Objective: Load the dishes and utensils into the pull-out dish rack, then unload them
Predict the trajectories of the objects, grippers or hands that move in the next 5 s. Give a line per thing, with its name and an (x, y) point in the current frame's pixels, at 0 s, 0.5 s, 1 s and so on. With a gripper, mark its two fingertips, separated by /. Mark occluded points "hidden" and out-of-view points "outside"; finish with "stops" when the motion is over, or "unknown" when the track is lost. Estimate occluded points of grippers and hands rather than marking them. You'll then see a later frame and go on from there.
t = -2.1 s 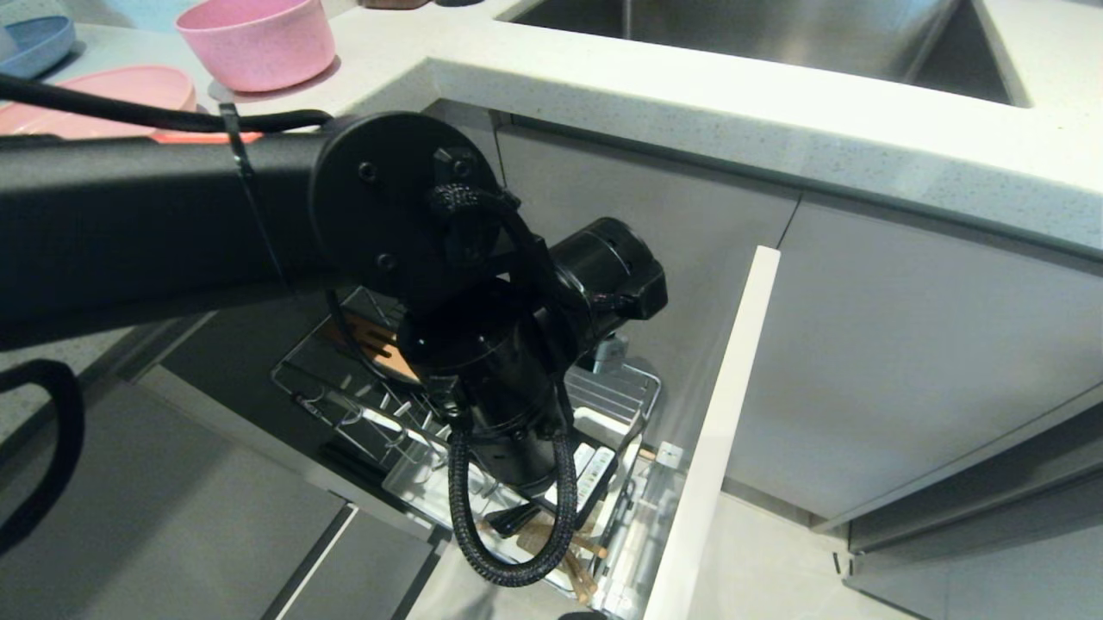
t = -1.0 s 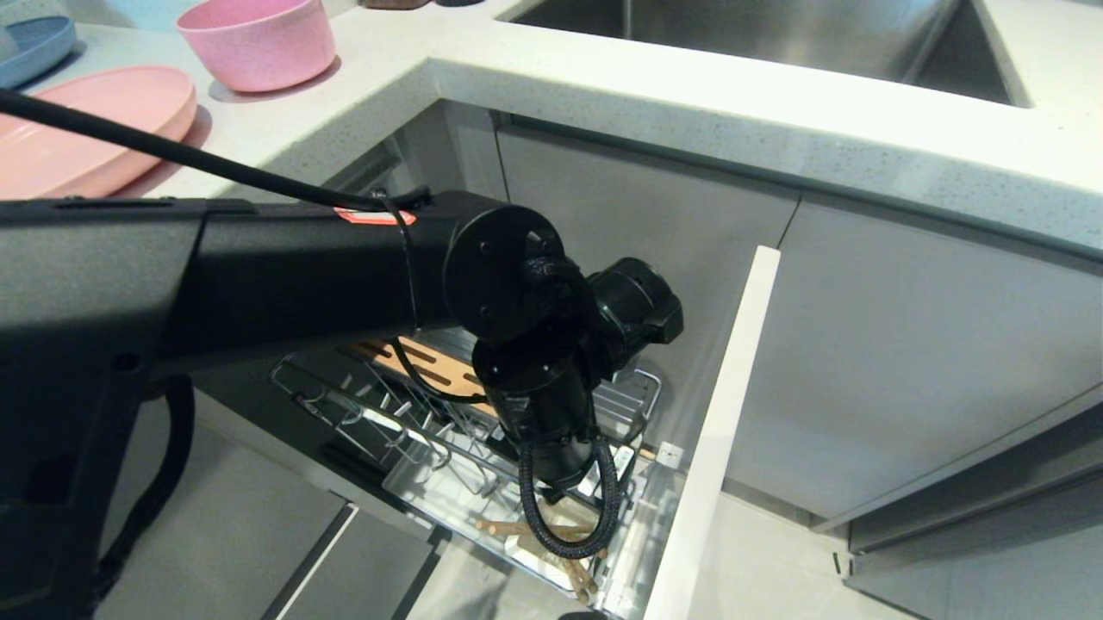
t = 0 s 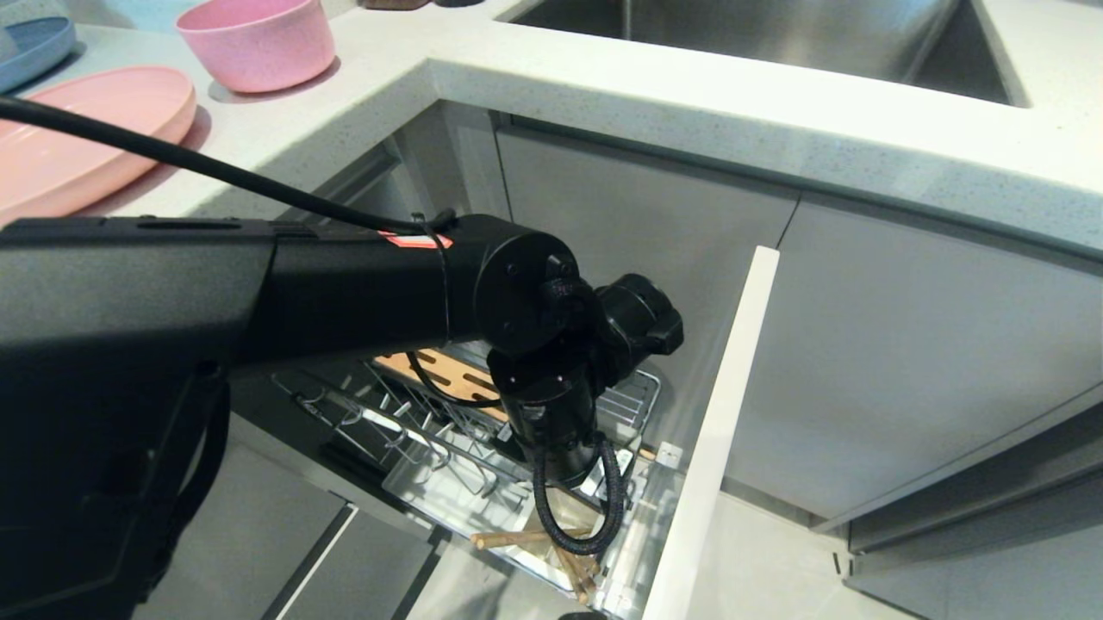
black robot gripper: (541, 489)/(582, 499) (523, 450)/(570, 462) (506, 412)/(557, 425) outside outside outside outside outside outside (303, 3)/(270, 1) (319, 19)/(282, 4)

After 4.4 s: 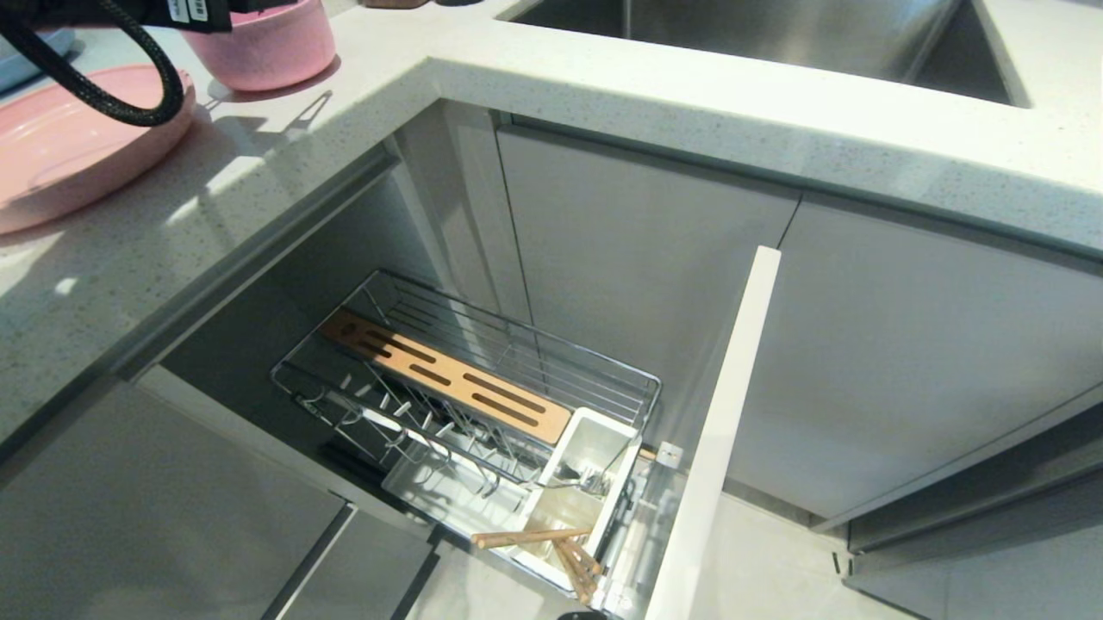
pink bowl: (259, 38) (259, 38) (259, 38) (255, 38) (250, 38) (242, 38) (223, 38) (206, 37) (202, 26) (219, 6) (298, 35)
pink plate: (72, 146) (72, 146) (72, 146) (72, 146) (72, 146) (68, 149) (45, 161) (23, 173) (7, 181) stops
black robot gripper: (300, 0)/(267, 0) (316, 16)/(279, 3) (332, 32)/(291, 6) (337, 43)/(294, 13) (339, 54)/(295, 20) (335, 59)/(294, 26) (305, 46)/(281, 27) (279, 34)/(268, 26) (271, 28)/(260, 19) outside outside

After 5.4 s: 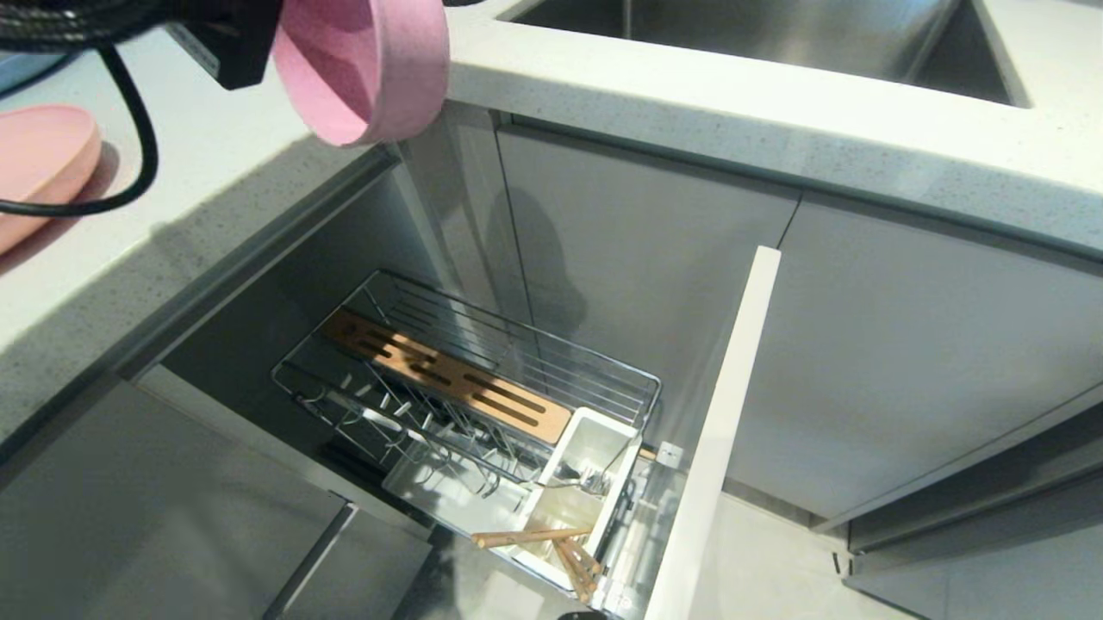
pink bowl: (360, 59) (424, 170) (488, 282) (524, 328) (540, 330) (548, 327) (553, 323) (552, 325) (550, 329) (548, 334) (553, 339)
black robot gripper: (376, 0)/(358, 0) (443, 116)/(428, 118) (511, 232)/(498, 237) (546, 282)/(535, 287) (560, 286)/(549, 292) (562, 285)/(552, 291) (560, 281)/(550, 290) (560, 285)/(550, 293) (560, 289)/(550, 298) (550, 296)/(540, 304) (548, 298)/(538, 306)

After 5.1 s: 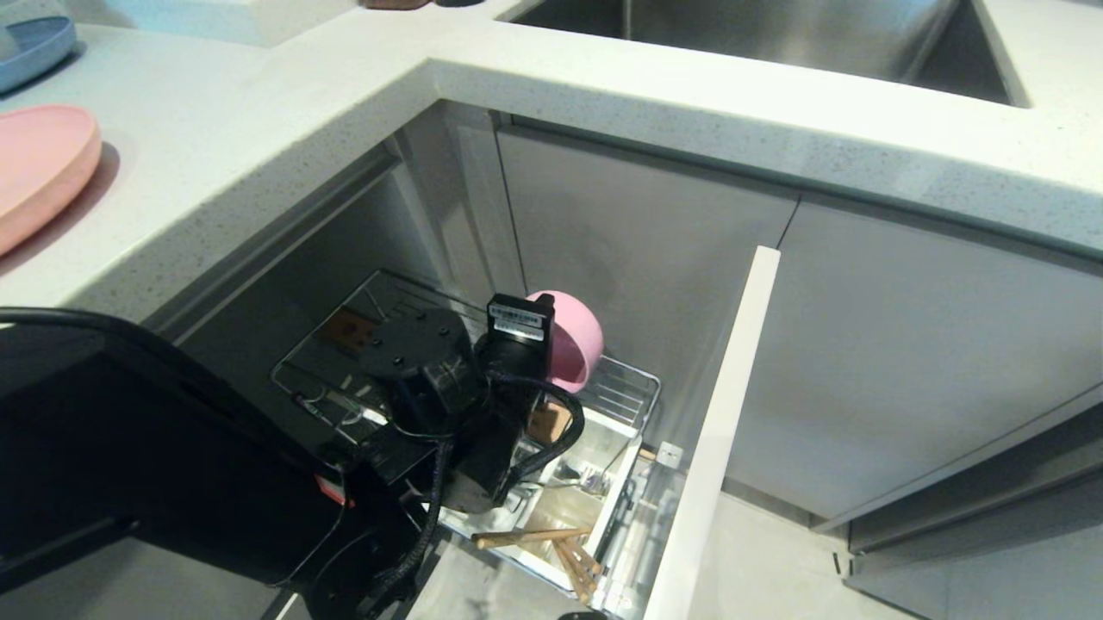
pink bowl: (553, 339) (558, 350) (562, 361) (565, 366) stops
black robot gripper: (548, 298)/(538, 307) (553, 310)/(542, 319) (557, 322)/(547, 331) (561, 327)/(542, 335) (555, 310)/(511, 322) (530, 314)/(481, 317) (502, 304)/(452, 294) (486, 138)/(414, 124) (441, 14)/(367, 0) outside outside

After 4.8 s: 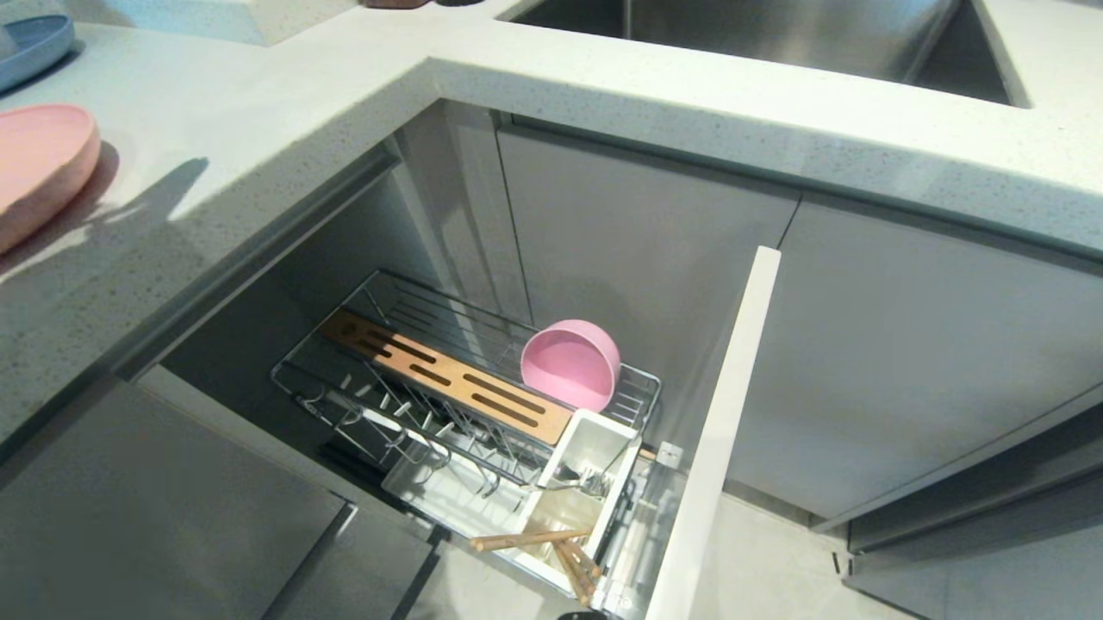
black robot gripper: outside outside outside outside outside (115, 108)/(66, 84) (128, 130)/(77, 106) (123, 136)/(73, 112) (139, 143)/(83, 121) (144, 152)/(88, 133) (125, 159)/(89, 145)

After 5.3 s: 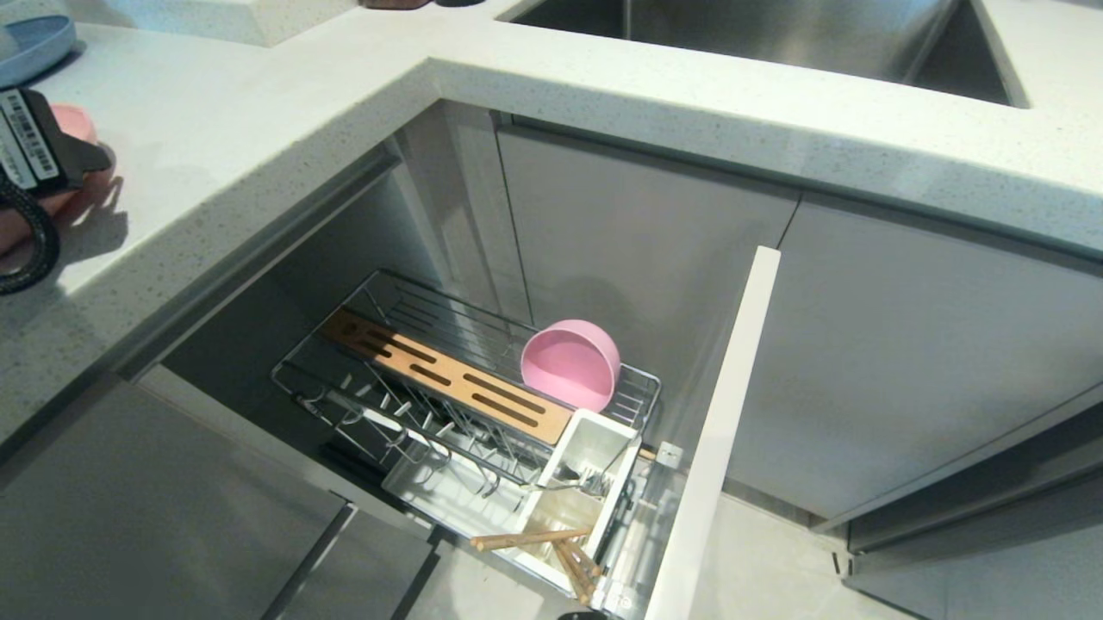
pink plate: (5, 181) (2, 170) (0, 164) hidden hidden (27, 58) (84, 54) (142, 50) (217, 68) (341, 134) (429, 186)
black robot gripper: (112, 164)/(90, 153) (60, 159)/(40, 149) (29, 157)/(10, 146) outside outside outside outside outside outside outside (422, 0)/(398, 0)

